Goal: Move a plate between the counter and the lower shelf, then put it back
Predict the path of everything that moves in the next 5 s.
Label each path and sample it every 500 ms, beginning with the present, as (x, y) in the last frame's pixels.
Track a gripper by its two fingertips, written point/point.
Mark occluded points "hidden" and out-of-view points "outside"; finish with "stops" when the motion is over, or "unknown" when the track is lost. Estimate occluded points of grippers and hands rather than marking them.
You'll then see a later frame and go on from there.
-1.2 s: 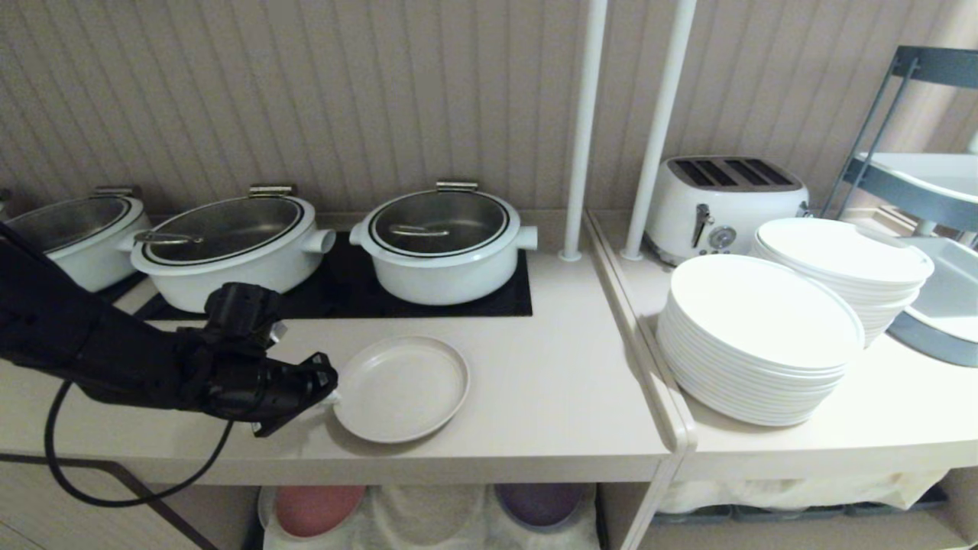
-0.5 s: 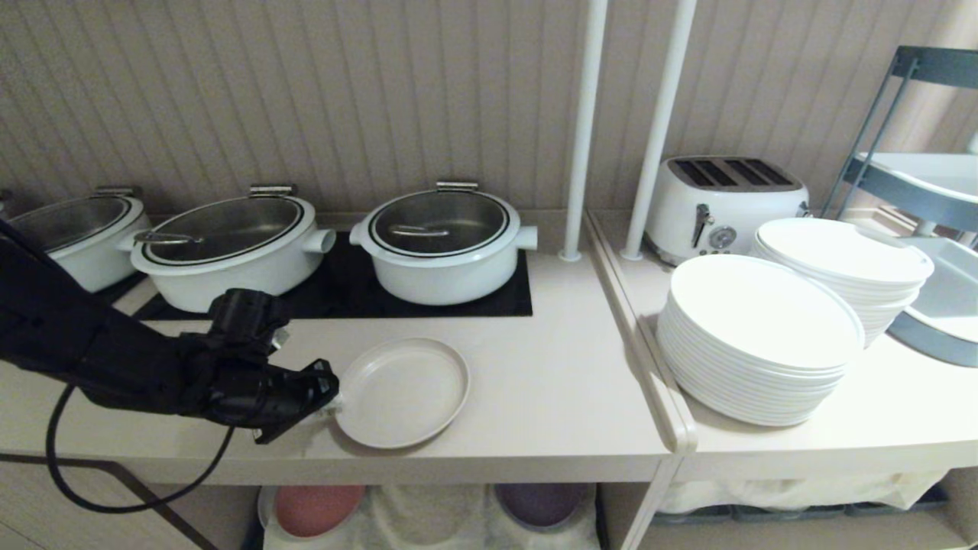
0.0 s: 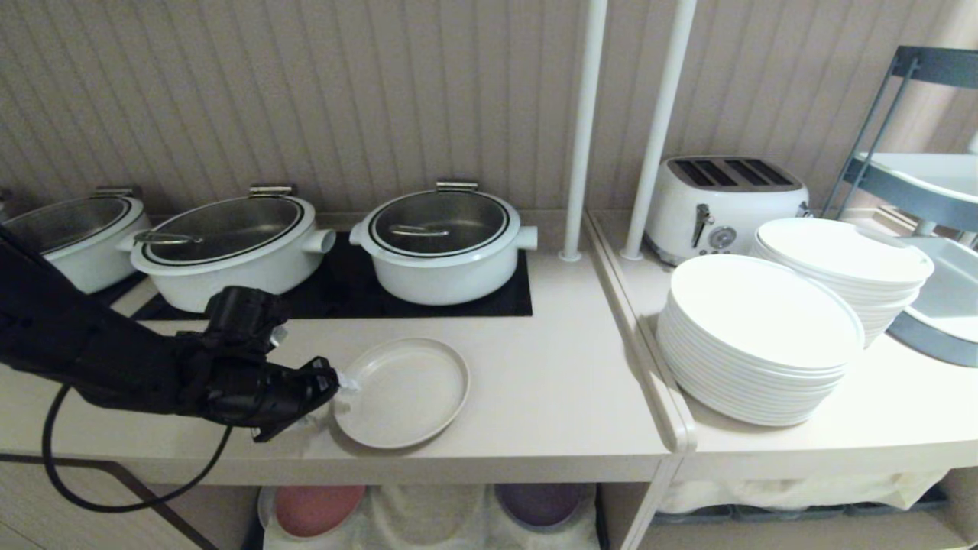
robot's left gripper: (315, 421)/(357, 390) (305, 416)/(358, 378) (298, 413)/(349, 376) (306, 393)/(308, 392) (270, 405)/(272, 404) (227, 417)/(229, 416) (176, 440)/(179, 439) (101, 463)/(104, 463) outside outside outside

